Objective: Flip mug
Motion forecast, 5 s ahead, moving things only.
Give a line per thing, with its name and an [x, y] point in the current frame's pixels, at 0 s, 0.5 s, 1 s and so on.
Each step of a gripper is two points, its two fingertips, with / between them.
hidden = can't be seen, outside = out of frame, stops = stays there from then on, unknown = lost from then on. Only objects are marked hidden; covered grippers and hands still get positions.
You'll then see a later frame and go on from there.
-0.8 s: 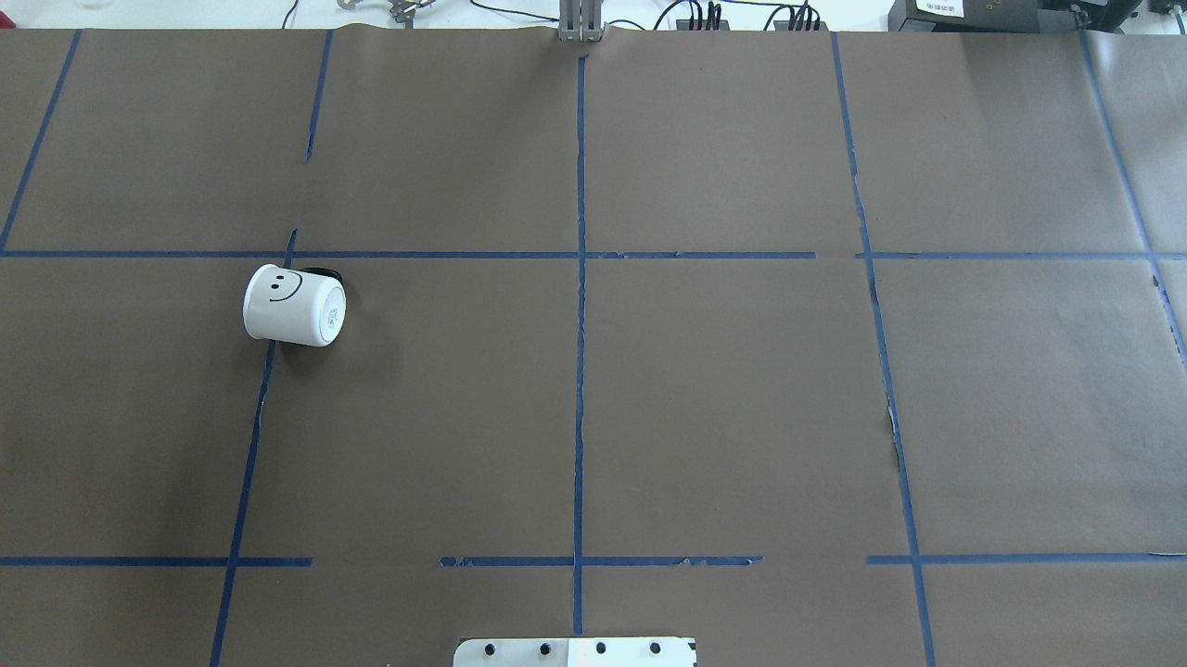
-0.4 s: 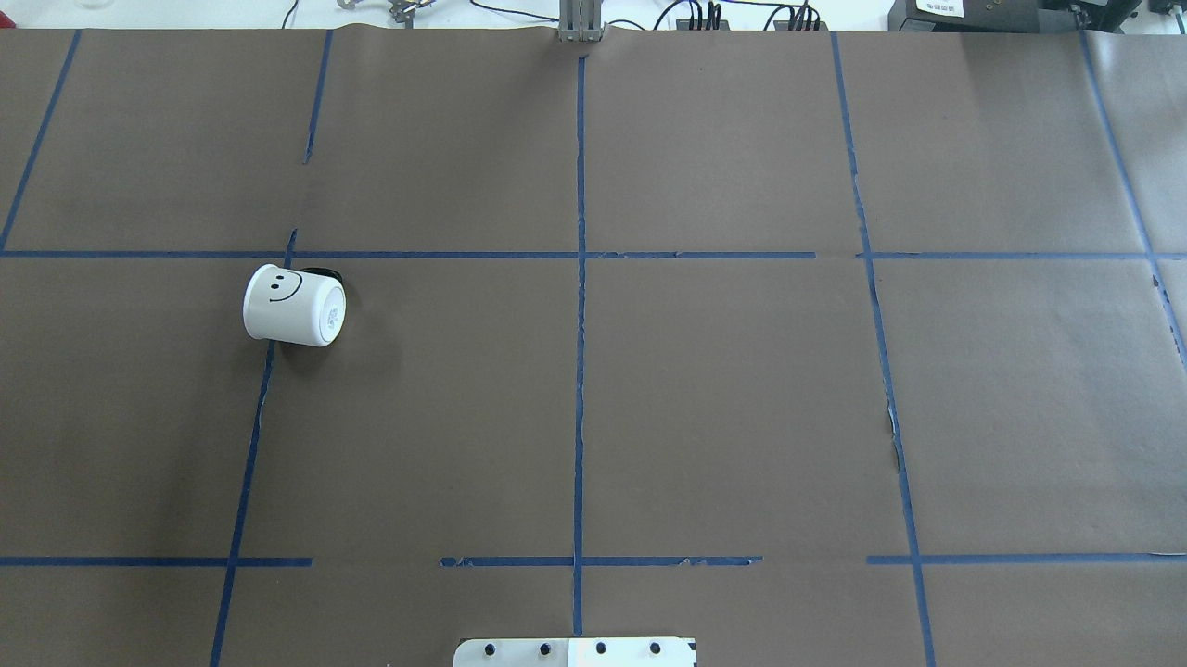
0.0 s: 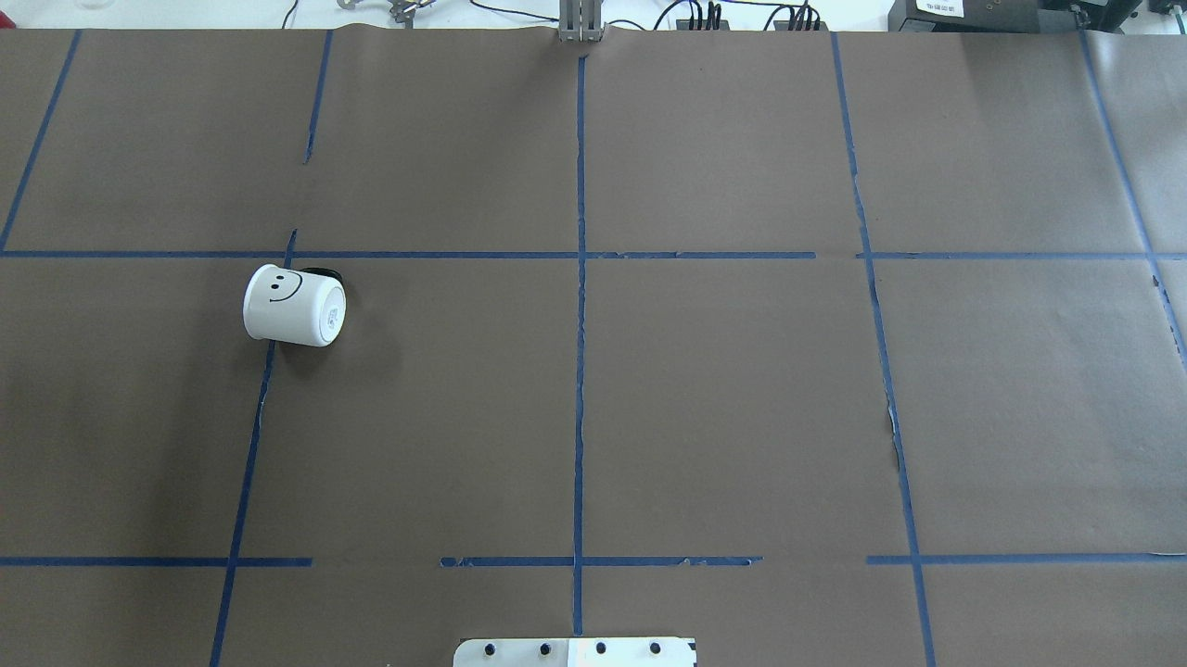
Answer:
white smiley mug: [295, 306] [295, 306] [295, 306] [295, 306] [295, 306] [295, 306] [297, 309] [313, 312] [349, 283] [392, 284] [450, 320]
robot's left gripper: outside outside/[11, 244] [89, 222]/[140, 223] [189, 246]/[234, 238] [238, 310]/[270, 305] [259, 280]/[290, 273] [281, 300]/[303, 295] [304, 314]/[315, 310] [341, 277]/[343, 275] [388, 267]/[391, 264] [475, 299]/[479, 296]

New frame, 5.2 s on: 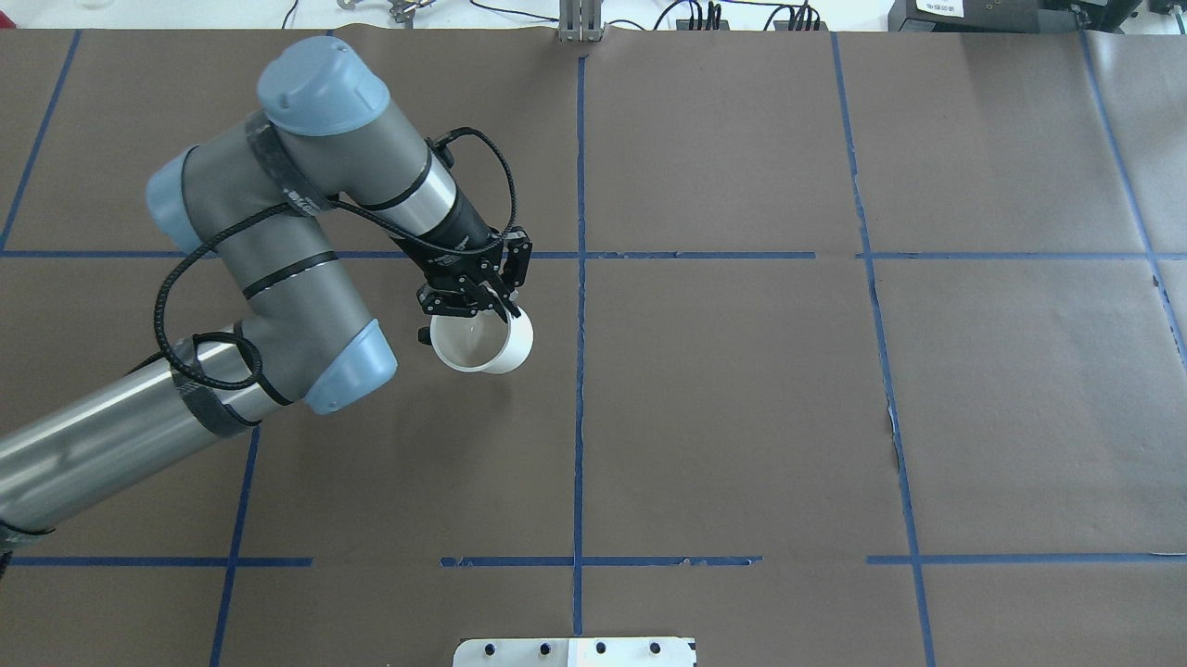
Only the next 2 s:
white smiley mug: [480, 337] [543, 366] [566, 373] stops
robot's left gripper: [510, 316]/[515, 313] [585, 350]/[590, 347] [592, 365]/[608, 356] [549, 348]/[613, 316] [386, 267]/[461, 251]

